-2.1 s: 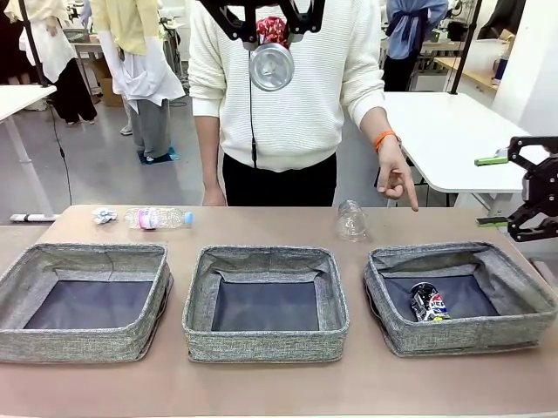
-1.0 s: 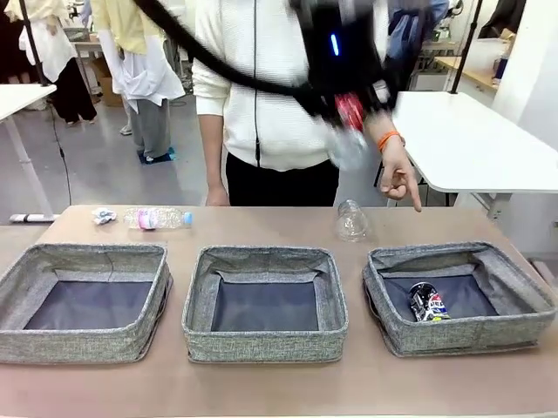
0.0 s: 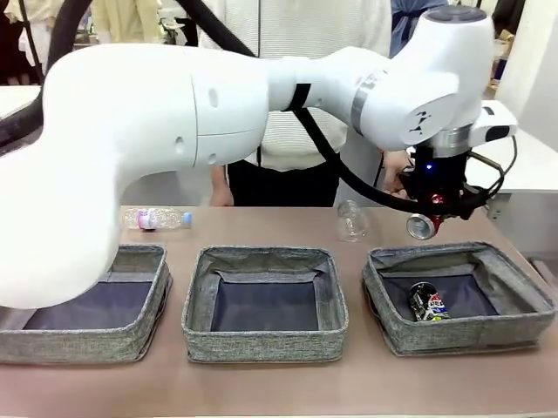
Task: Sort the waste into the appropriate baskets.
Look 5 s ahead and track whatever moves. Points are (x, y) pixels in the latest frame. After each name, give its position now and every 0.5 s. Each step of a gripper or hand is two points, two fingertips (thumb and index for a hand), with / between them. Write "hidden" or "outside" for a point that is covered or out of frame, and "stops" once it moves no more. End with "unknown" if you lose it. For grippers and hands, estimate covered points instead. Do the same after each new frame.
crushed red can: (425, 218) (433, 231) (406, 276) stops
hand on the left: (232, 215)/(223, 226) (235, 215)/(226, 226) (235, 215)/(227, 226) (231, 215)/(223, 227) (227, 215)/(219, 227) (223, 216)/(215, 227) (219, 216)/(212, 227) (214, 216)/(208, 227) (213, 216)/(207, 227) (221, 216)/(214, 227) (223, 216)/(215, 227)
hand on the right: (385, 192)/(420, 211) (385, 192)/(420, 211) (385, 192)/(420, 211) (373, 196)/(403, 213) (360, 200)/(385, 216) (347, 204)/(367, 219) (334, 208)/(350, 222) (321, 212)/(332, 224) (313, 215)/(320, 226) (322, 215)/(328, 226) (324, 215)/(331, 226)
robot's left gripper: (442, 221)/(429, 216) (460, 229)/(421, 214) (462, 227)/(419, 211) (451, 196)/(405, 184) (317, 126)/(271, 135) (160, 122)/(137, 167) (151, 127)/(131, 173) (151, 127)/(131, 173) (151, 127)/(131, 173) (118, 151)/(109, 203) (107, 157)/(104, 200)
robot's right gripper: outside outside outside outside (488, 208)/(488, 153) (405, 211)/(399, 157) (474, 193)/(479, 134) (468, 197)/(471, 139) stops

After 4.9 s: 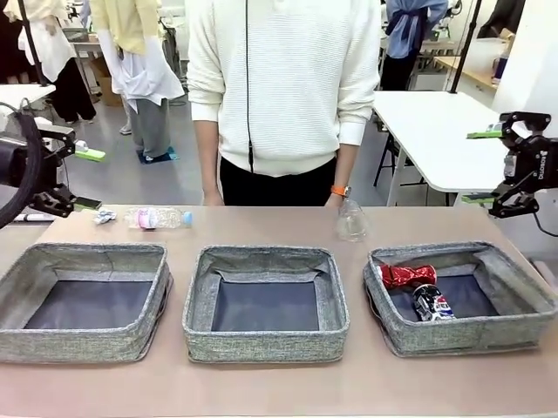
hand on the left: (223, 216)/(215, 227) (224, 216)/(216, 227) (224, 216)/(216, 227) (211, 204)/(199, 215) (198, 191)/(181, 204) (187, 181)/(167, 194) (187, 181)/(167, 194) (189, 182)/(168, 194) (191, 183)/(170, 195) stops
robot's left gripper: (104, 161)/(100, 204) (108, 157)/(104, 200) (108, 158)/(104, 201) (108, 158)/(104, 201) (108, 158)/(104, 201) (108, 158)/(104, 201) (130, 165)/(115, 182) (146, 194)/(137, 178) (133, 204)/(137, 176) (141, 208)/(141, 181) (137, 207)/(134, 182)

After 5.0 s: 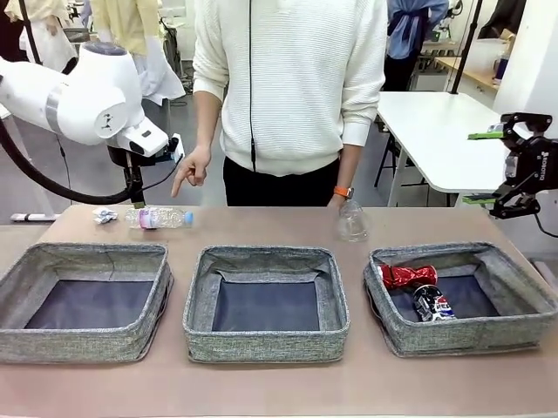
plastic water bottle with blue cap: (158, 218) (158, 218) (160, 217) (160, 216) (160, 214) (166, 197) (171, 180) (180, 194) (176, 182) (209, 132) (272, 134)
hand on the left: (193, 184)/(173, 197) (194, 184)/(173, 197) (195, 184)/(176, 197) (196, 184)/(177, 197) (196, 185)/(178, 198) (200, 194)/(185, 206) (204, 204)/(193, 215) (197, 206)/(187, 218) (195, 207)/(186, 219) (194, 213)/(187, 225) (208, 216)/(201, 227)
hand on the right: (327, 215)/(333, 226) (327, 215)/(333, 226) (327, 215)/(333, 226) (327, 215)/(333, 226) (327, 215)/(333, 226) (322, 215)/(328, 226) (317, 214)/(324, 226) (306, 212)/(314, 224) (303, 212)/(310, 223) (303, 212)/(311, 223) (312, 213)/(319, 225)
robot's left gripper: (137, 207)/(134, 182) (139, 216)/(143, 195) (151, 223)/(157, 205) (154, 221)/(159, 211) (152, 222)/(156, 213) (147, 223)/(150, 216) (162, 193)/(158, 193) (188, 197)/(176, 199) (184, 188)/(172, 191) (220, 139)/(202, 143) (294, 132)/(271, 140)

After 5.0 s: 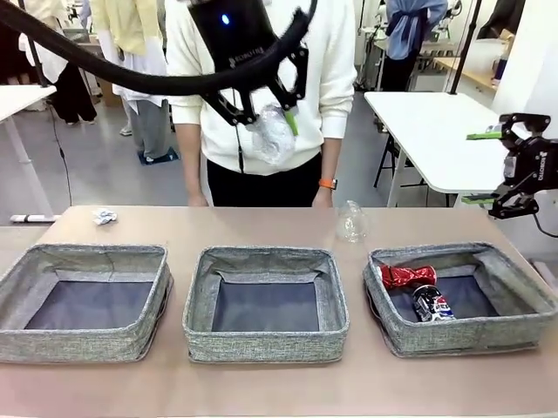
plastic water bottle with blue cap: (272, 134) (279, 125) (262, 105) (257, 93) (257, 84) (257, 74) (260, 62) stops
hand on the left: (208, 216)/(201, 227) (225, 216)/(217, 227) (228, 216)/(220, 227) (228, 216)/(220, 227) (228, 216)/(220, 227) (229, 216)/(220, 227) (229, 216)/(221, 227) (233, 213)/(225, 225) (254, 197)/(247, 213) (272, 186)/(264, 206) (275, 194)/(260, 215)
hand on the right: (312, 213)/(319, 225) (323, 214)/(330, 226) stops
robot's left gripper: (294, 132)/(271, 140) (299, 127)/(276, 136) (278, 111)/(255, 121) (278, 105)/(255, 114) (278, 107)/(255, 116) (280, 62)/(256, 72) (282, 71)/(258, 81) stops

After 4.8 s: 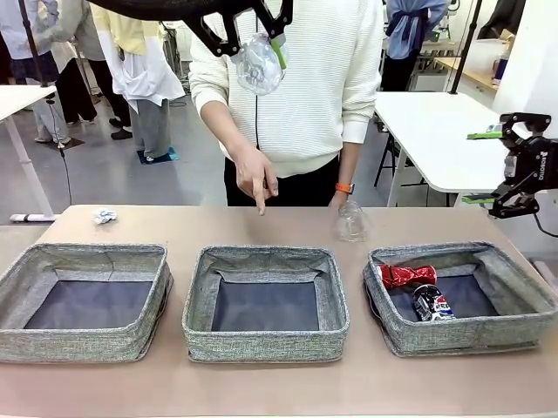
plastic water bottle with blue cap: (261, 64) (261, 64) (258, 151) (261, 253) (263, 279) (265, 286) (267, 293) (269, 300) stops
hand on the left: (276, 194)/(262, 214) (274, 195)/(259, 216) (273, 195)/(259, 216) (272, 196)/(258, 216) (261, 199)/(249, 218) (248, 203)/(237, 220) (234, 208)/(225, 222) (221, 212)/(213, 224) (207, 213)/(200, 225) (200, 213)/(193, 225) (199, 213)/(192, 225)
hand on the right: (328, 214)/(334, 226) (328, 214)/(334, 226) (327, 214)/(333, 226) (327, 214)/(333, 226) (323, 214)/(329, 226) (318, 214)/(324, 226) (312, 214)/(319, 226) (307, 214)/(314, 226) (303, 214)/(310, 225) stops
robot's left gripper: (282, 69)/(258, 79) (282, 69)/(258, 79) (277, 142)/(255, 147) (275, 258)/(255, 260) (287, 262)/(248, 265) (290, 255)/(248, 259) (297, 241)/(249, 248) (307, 218)/(259, 230) (307, 218)/(259, 230) (307, 207)/(260, 223) (190, 128)/(164, 174)

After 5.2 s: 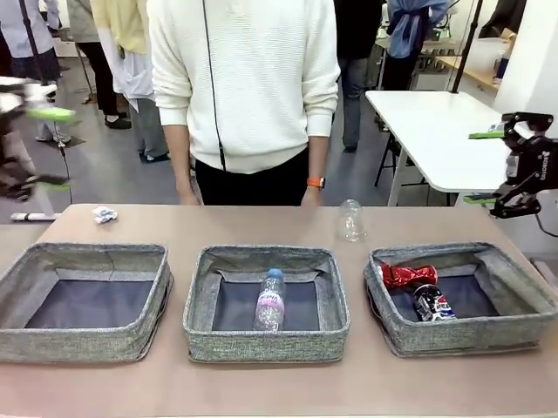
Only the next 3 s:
hand on the left: (200, 213)/(193, 225) (206, 214)/(199, 226) (212, 215)/(205, 226) (214, 215)/(207, 226) (217, 215)/(210, 226) stops
hand on the right: (301, 212)/(309, 224) (306, 214)/(313, 225) (311, 215)/(318, 226) (318, 200)/(330, 215) (326, 185)/(342, 203) (331, 172)/(351, 193) (329, 169)/(350, 192)
robot's left gripper: (80, 123)/(79, 181) outside outside stops

